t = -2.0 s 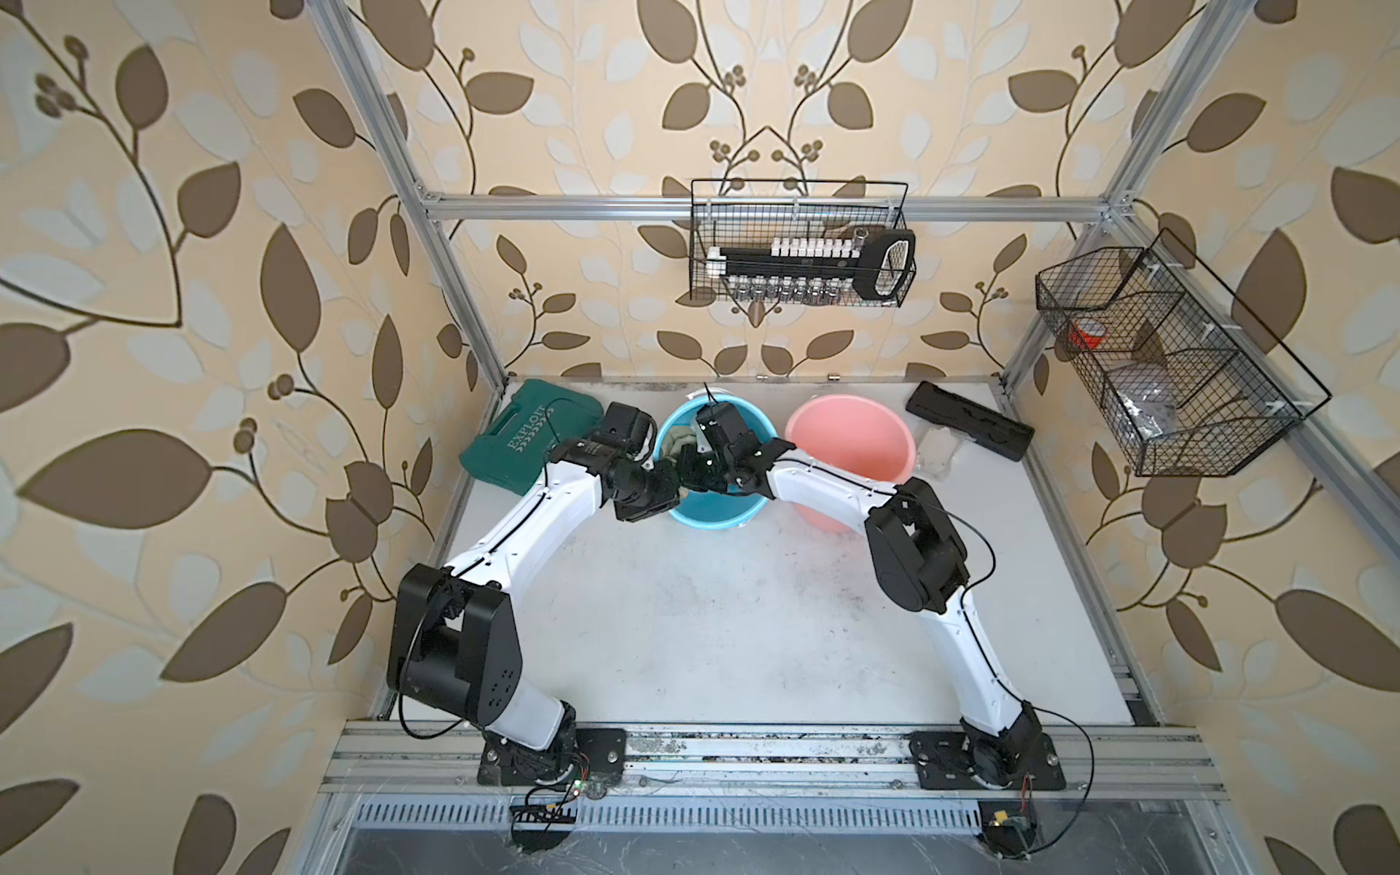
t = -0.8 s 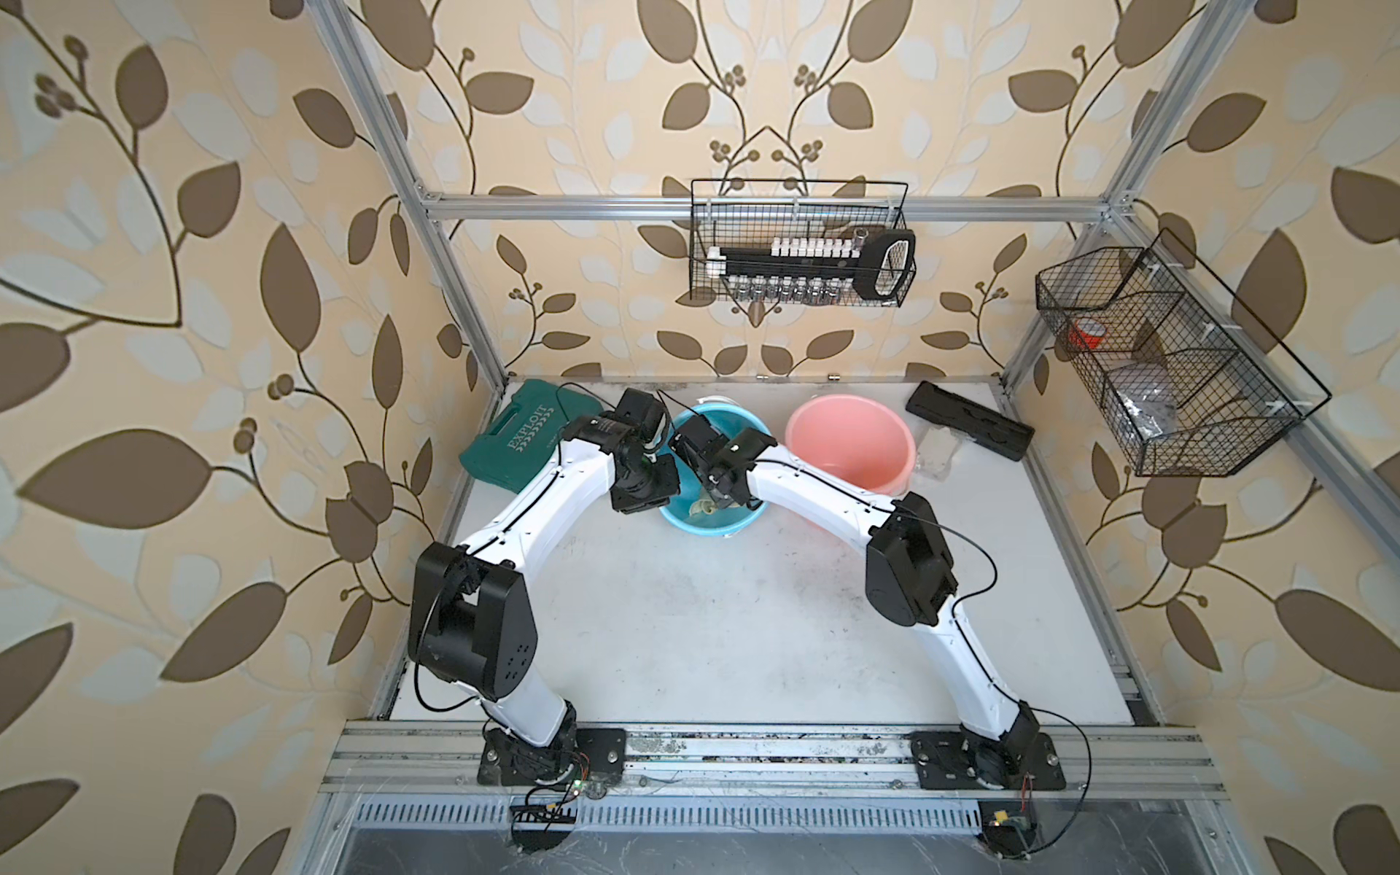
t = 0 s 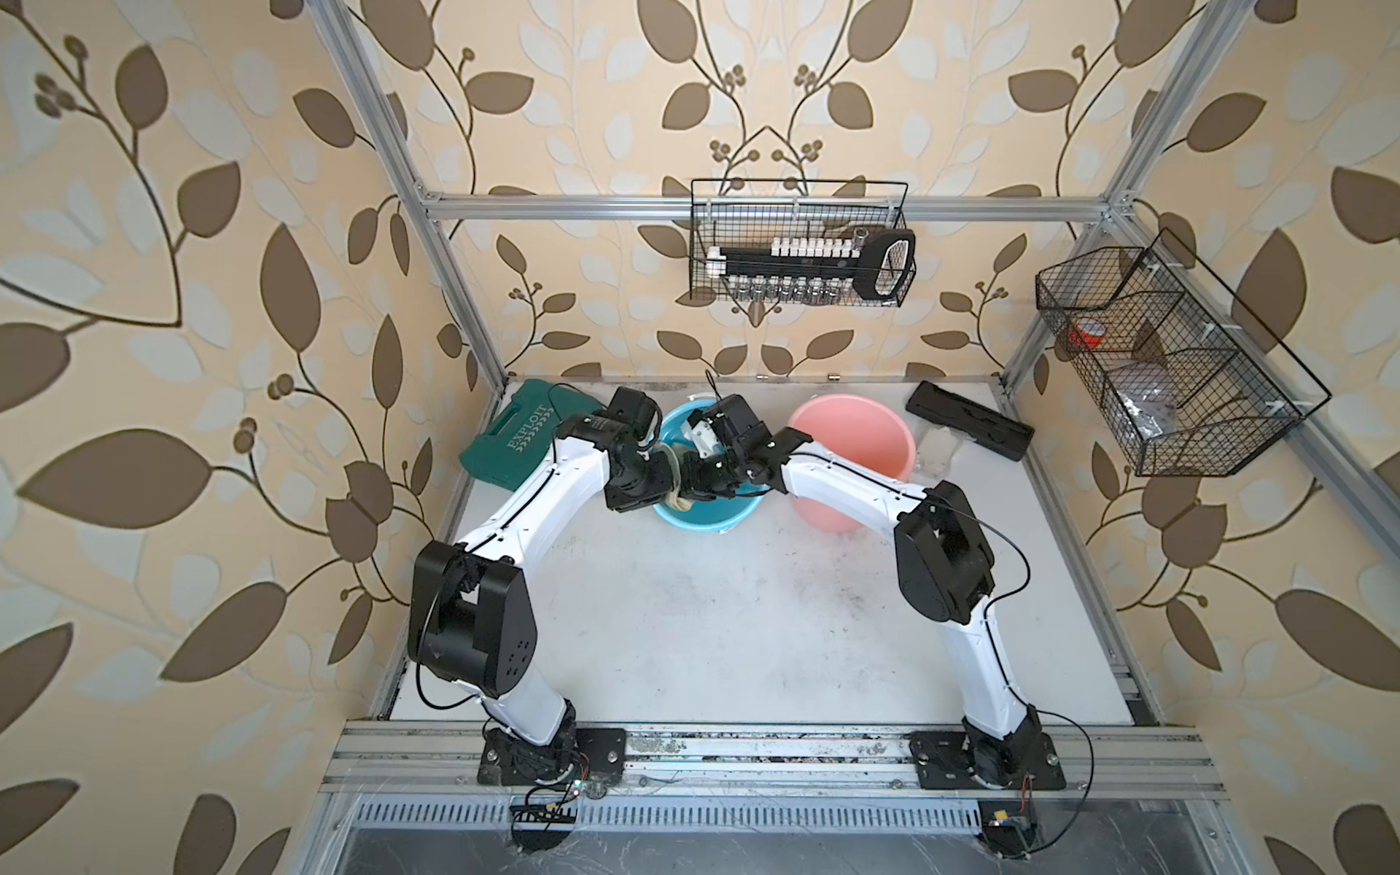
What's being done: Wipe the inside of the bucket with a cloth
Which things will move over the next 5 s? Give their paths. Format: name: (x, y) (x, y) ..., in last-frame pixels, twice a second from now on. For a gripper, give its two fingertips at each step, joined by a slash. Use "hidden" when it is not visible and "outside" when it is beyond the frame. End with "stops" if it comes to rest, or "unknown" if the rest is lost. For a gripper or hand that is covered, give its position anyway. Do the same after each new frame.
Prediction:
blue bucket: (709, 466) (707, 462) (719, 472) (720, 479) (721, 466) (717, 461) (710, 458) (710, 452) (712, 454) (716, 472) (719, 493)
pale yellow cloth: (682, 479) (696, 494) (703, 506) (698, 510) (700, 497) (697, 492) (694, 489) (695, 484) (699, 476) (707, 475) (718, 492)
robot's right gripper: (668, 490)/(670, 490) (704, 497)/(706, 497) (734, 511)/(736, 510) (710, 527)/(712, 526) (713, 513)/(714, 513) (703, 513)/(705, 513) (707, 505)/(708, 505) (705, 497)/(707, 498) (723, 488)/(725, 487) (718, 441)/(720, 439) (728, 478)/(730, 476)

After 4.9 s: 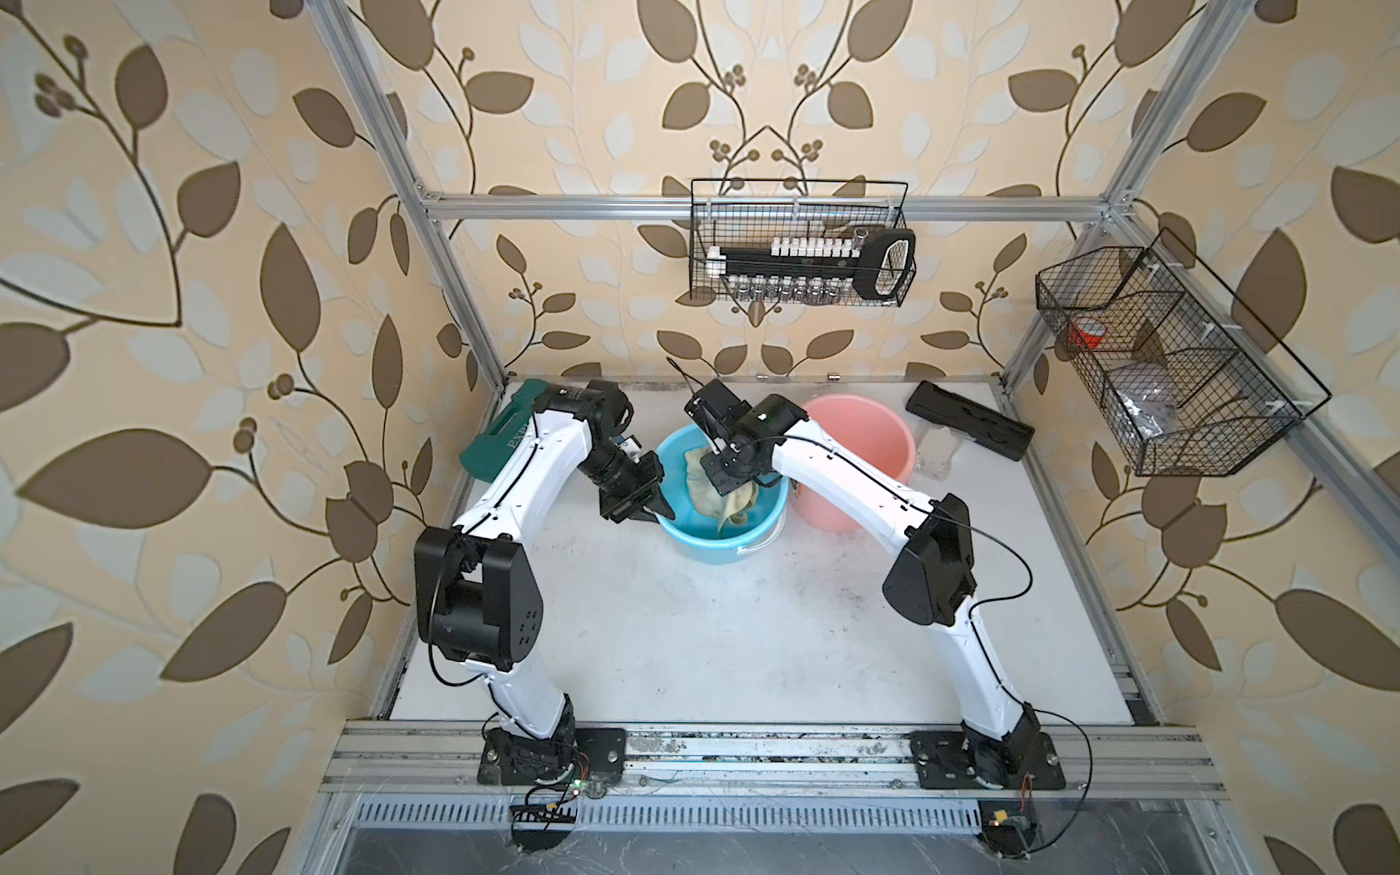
blue bucket: (722, 492) (707, 499) (704, 497) (709, 488) (711, 481) (699, 478) (693, 478) (696, 481) stops
pale yellow cloth: (720, 490) (709, 499) (702, 505) (707, 510) (706, 511) (679, 497) (668, 492) (681, 503) (695, 514) (687, 517) (710, 514)
robot's left gripper: (667, 520)/(671, 517) (652, 525)/(657, 522) (643, 512)/(649, 510) (647, 503)/(652, 502) (652, 492)/(657, 491) (636, 497)/(642, 496) stops
robot's right gripper: (729, 473)/(732, 472) (720, 486)/(722, 485) (714, 501)/(716, 500) (723, 502)/(725, 501) (719, 527)/(720, 525) (657, 519)/(658, 519) (642, 508)/(644, 508) (717, 530)/(719, 529) (748, 491)/(750, 489) (671, 534)/(673, 534) (733, 528)/(735, 527)

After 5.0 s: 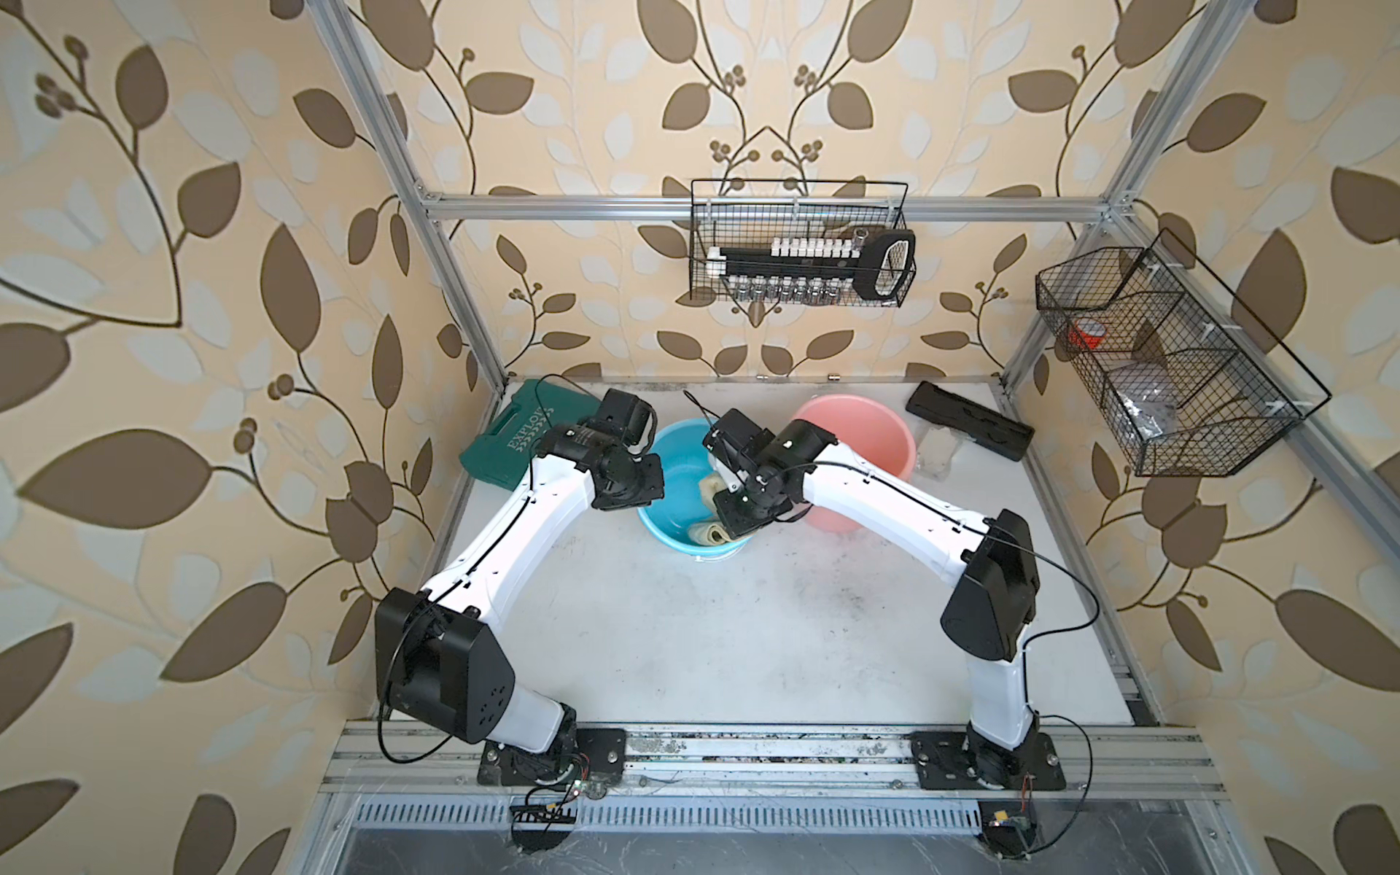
pale yellow cloth: (713, 514) (757, 538) (757, 538) (714, 474) (684, 460) (684, 459) (716, 493) (737, 521) (725, 509) (690, 459) (708, 459)
robot's right gripper: (738, 524)/(740, 523) (785, 528)/(787, 526) (773, 530)/(775, 528) (720, 455)/(722, 455) (685, 452)/(687, 452) (674, 458)/(676, 458) (748, 470)/(751, 469) (748, 523)/(750, 521) (803, 514)/(806, 513) (700, 449)/(702, 448) (734, 440)/(737, 439)

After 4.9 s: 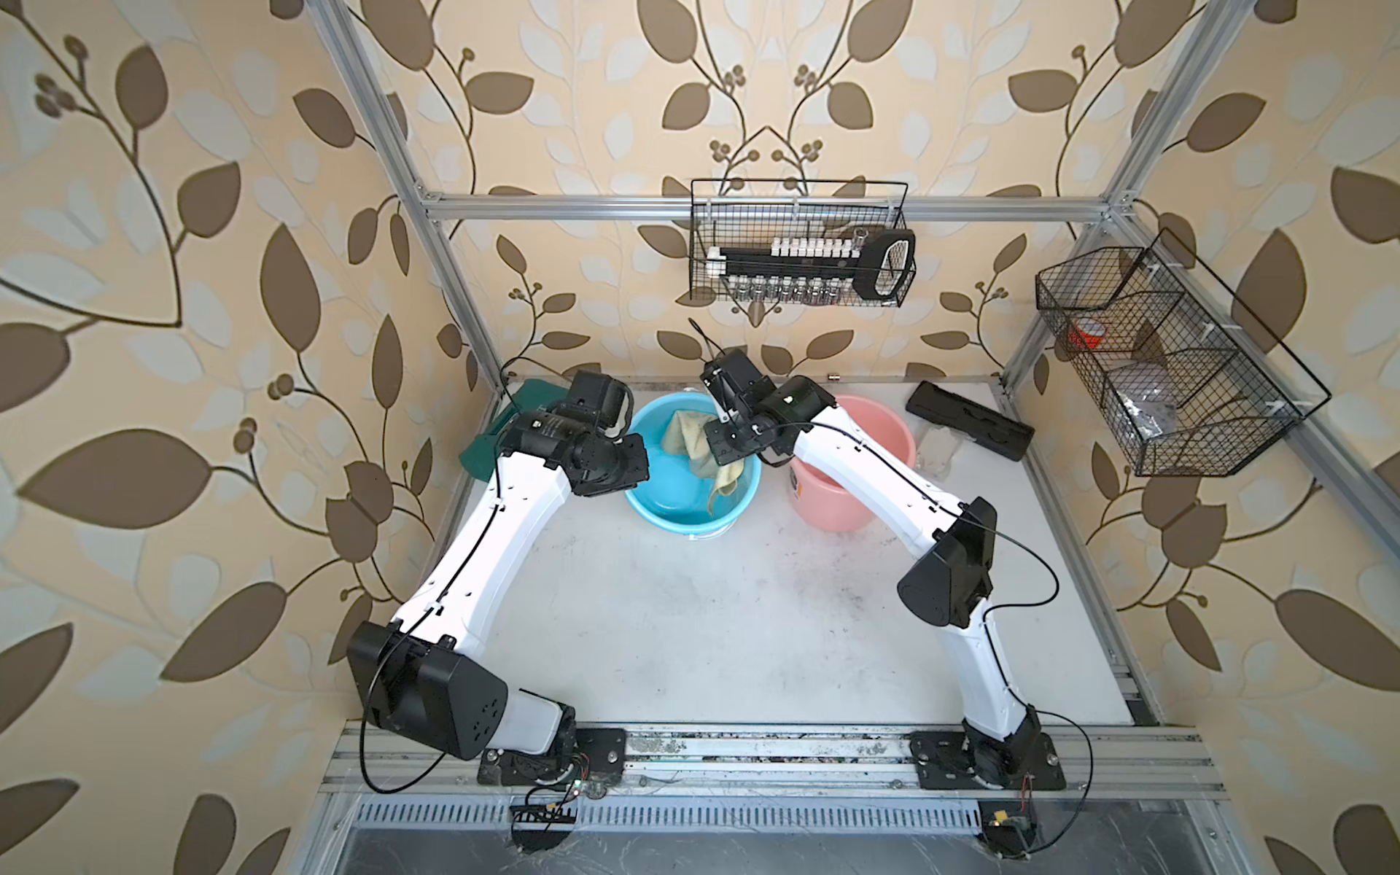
pale yellow cloth: (702, 453) (730, 484) (717, 490) (688, 465) (691, 451) (720, 473) (724, 503) (746, 542) (808, 547) (734, 468) (717, 472)
robot's left gripper: (628, 474)/(633, 473) (638, 472)/(643, 471) (637, 476)/(642, 475) (649, 492)/(654, 491) (652, 482)/(657, 481) (646, 468)/(652, 467) (641, 473)/(647, 472) (639, 488)/(644, 488) (624, 466)/(629, 465) (656, 476)/(661, 475) (656, 497)/(660, 495)
robot's right gripper: (726, 441)/(728, 440) (758, 452)/(760, 451) (754, 448)/(755, 446) (710, 411)/(712, 409) (693, 450)/(694, 448) (757, 438)/(759, 437) (760, 478)/(762, 477) (749, 531)/(750, 530) (830, 539)/(832, 537) (745, 447)/(747, 446) (717, 480)/(719, 478)

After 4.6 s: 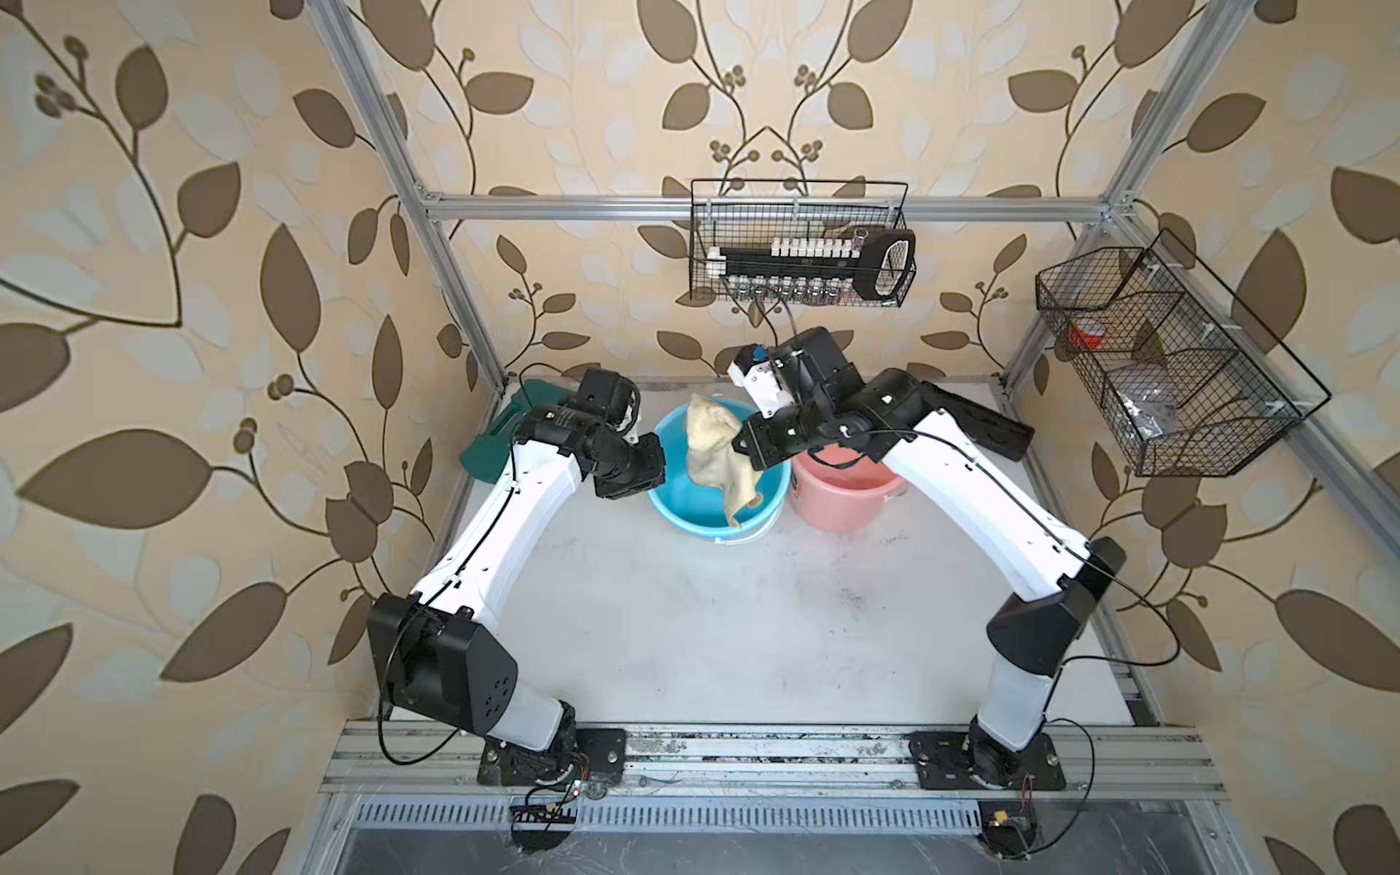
blue bucket: (720, 470) (715, 476) (711, 482) (707, 488) (708, 503) (710, 506) (710, 503) stops
pale yellow cloth: (722, 457) (716, 475) (710, 492) (704, 510) (690, 522) (698, 507) (714, 504) (720, 511) (703, 510) (675, 506) (668, 494)
robot's left gripper: (657, 480)/(662, 478) (656, 497)/(660, 495) (655, 502)/(660, 500) (654, 501)/(659, 499) (651, 511)/(656, 509) (653, 513)/(658, 511) (653, 514)/(658, 512) (655, 506)/(660, 504) (657, 505)/(661, 503) (649, 509)/(653, 507) (647, 513)/(652, 510)
robot's right gripper: (737, 445)/(738, 444) (719, 487)/(721, 486) (736, 489)/(738, 487) (736, 502)/(737, 501) (696, 552)/(697, 551) (714, 507)/(715, 506) (739, 499)/(741, 497) (741, 499)/(743, 497) (726, 518)/(728, 516) (668, 537)/(670, 537) (653, 506)/(655, 507)

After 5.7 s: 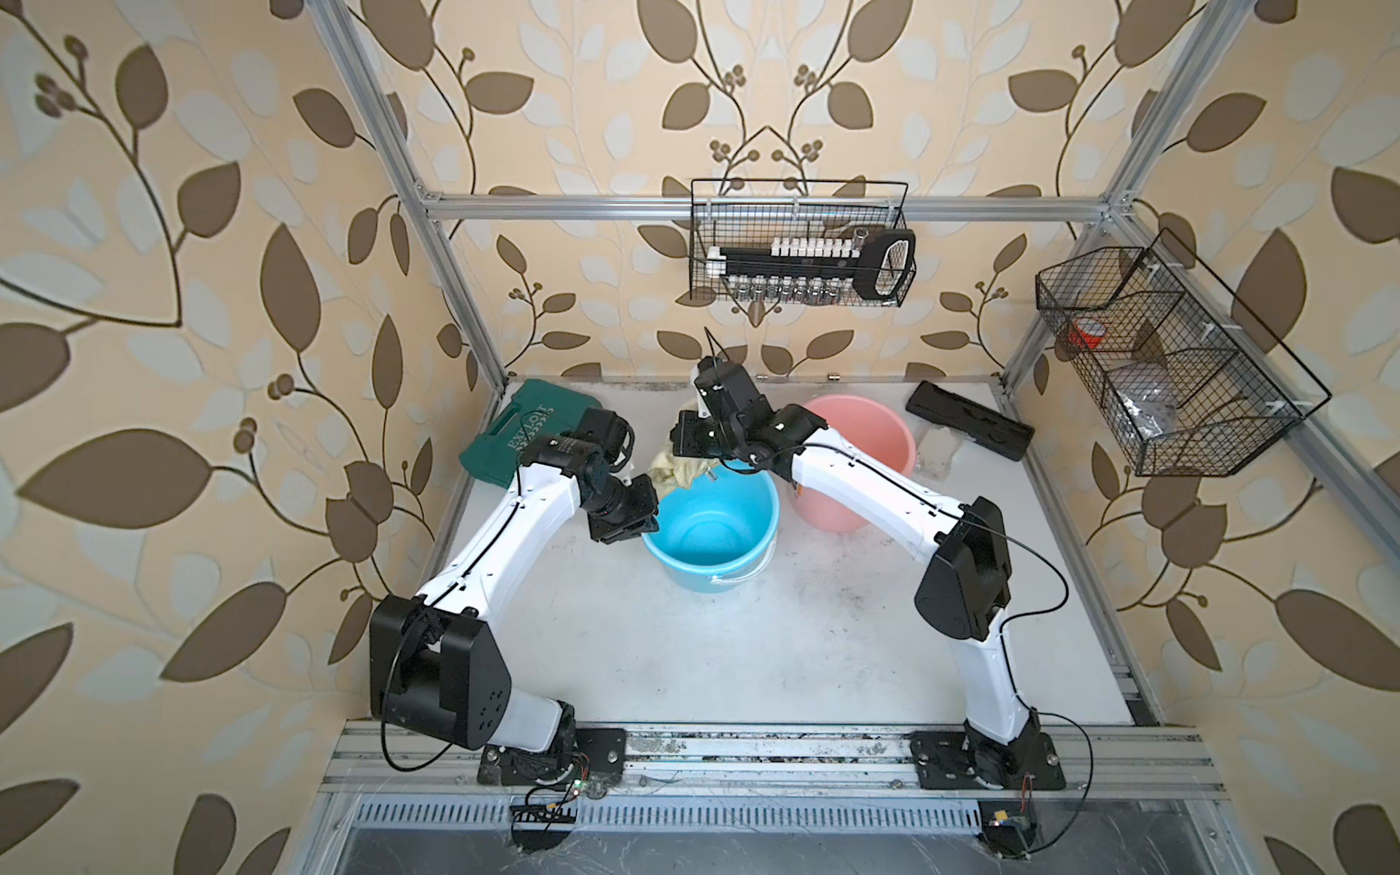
blue bucket: (711, 518) (697, 510) (690, 493) (699, 490) (708, 486) (701, 485) (691, 482) (687, 489) (683, 496) (697, 488) (704, 484)
pale yellow cloth: (682, 468) (736, 473) (733, 468) (667, 456) (672, 477) (669, 490) (716, 490) (690, 505) (664, 520) (710, 525) (719, 513)
robot's left gripper: (652, 530)/(657, 528) (640, 518)/(645, 516) (623, 501)/(628, 499) (642, 505)/(647, 503) (651, 503)/(656, 501) (647, 505)/(651, 502) (632, 501)/(636, 499) (632, 501)/(637, 499) (621, 508)/(626, 506) (636, 501)/(641, 499) (652, 502)/(656, 499)
robot's right gripper: (676, 434)/(678, 434) (746, 447)/(748, 447) (732, 507)/(734, 506) (674, 454)/(677, 453) (665, 471)/(667, 470) (664, 481)/(666, 481) (731, 458)/(733, 457) (731, 499)/(733, 498) (666, 543)/(668, 542) (702, 521)/(704, 520) (729, 502)/(731, 501)

